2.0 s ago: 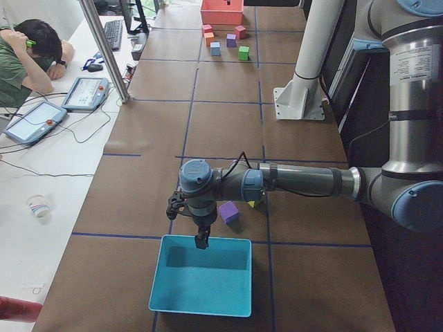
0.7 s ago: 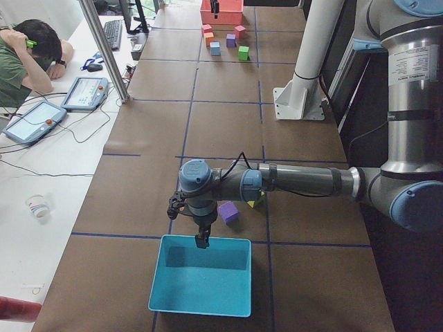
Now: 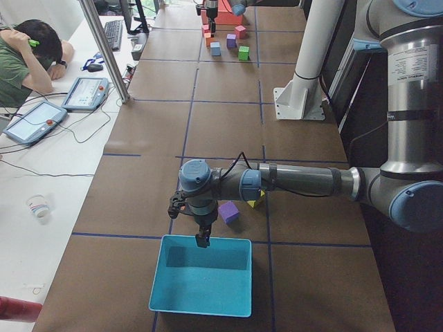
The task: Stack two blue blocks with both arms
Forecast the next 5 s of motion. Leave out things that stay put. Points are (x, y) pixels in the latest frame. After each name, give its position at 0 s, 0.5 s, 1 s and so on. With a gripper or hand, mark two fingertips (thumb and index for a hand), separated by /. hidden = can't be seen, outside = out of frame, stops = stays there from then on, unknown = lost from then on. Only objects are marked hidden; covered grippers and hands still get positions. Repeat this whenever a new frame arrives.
light blue block: (215, 49) (215, 49) (215, 49) (214, 51) (211, 55) (209, 60) (205, 74) (207, 86) (208, 98) stops
robot's right gripper: (214, 38)/(212, 31) (215, 43)/(213, 36) (215, 47)/(214, 41) (217, 51)/(215, 44) (218, 53)/(217, 47) (212, 56)/(212, 52) (207, 78)/(208, 73) (208, 99)/(210, 94) (209, 104)/(212, 95) (205, 99)/(208, 90) (199, 76)/(201, 68)

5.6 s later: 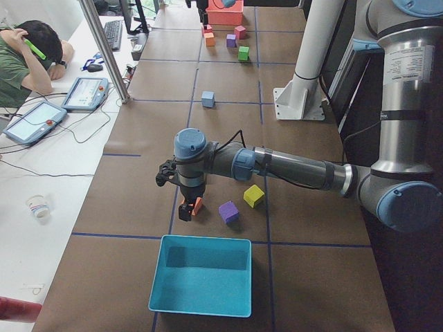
light blue block: hidden hidden (198, 168) (198, 168) (198, 168) (198, 168) (198, 166) (197, 163) (197, 135) (198, 101) (203, 94)
green-handled grabber stick: (23, 39) (23, 39) (24, 39) (27, 39) (30, 39) (28, 39) (26, 40) (24, 40) (26, 43) (29, 47) (34, 47)
hand on the left: (23, 33)/(27, 33) (23, 34)/(27, 34) (24, 34)/(28, 35) (28, 35)/(32, 36) (32, 35)/(36, 37) (30, 36)/(33, 38) (26, 36)/(30, 38) (23, 35)/(26, 37) (24, 37)/(27, 40) (26, 40)/(29, 44) (29, 41)/(32, 45)
robot's left gripper: (192, 222)/(203, 201) (181, 210)/(193, 190) (183, 199)/(195, 179) (190, 183)/(198, 164) (195, 176)/(198, 160) (197, 174)/(200, 159) (200, 176)/(202, 160) (199, 172)/(201, 161) (194, 150)/(196, 142) (197, 109)/(198, 102) (205, 93)/(206, 87)
robot's right gripper: (204, 37)/(202, 30) (221, 13)/(215, 8) (234, 4)/outside stops

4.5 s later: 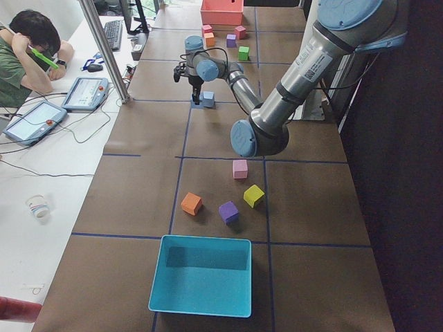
light blue block: (197, 101) (203, 94) (207, 90) stops
robot's left gripper: (196, 112)/(198, 105) (204, 93)/(206, 87) (207, 93)/(209, 88) (209, 94)/(212, 86) (205, 90)/(209, 80) (192, 121)/(200, 109) (186, 177)/(199, 161) (202, 234)/(211, 211) (213, 255)/(218, 229) stops

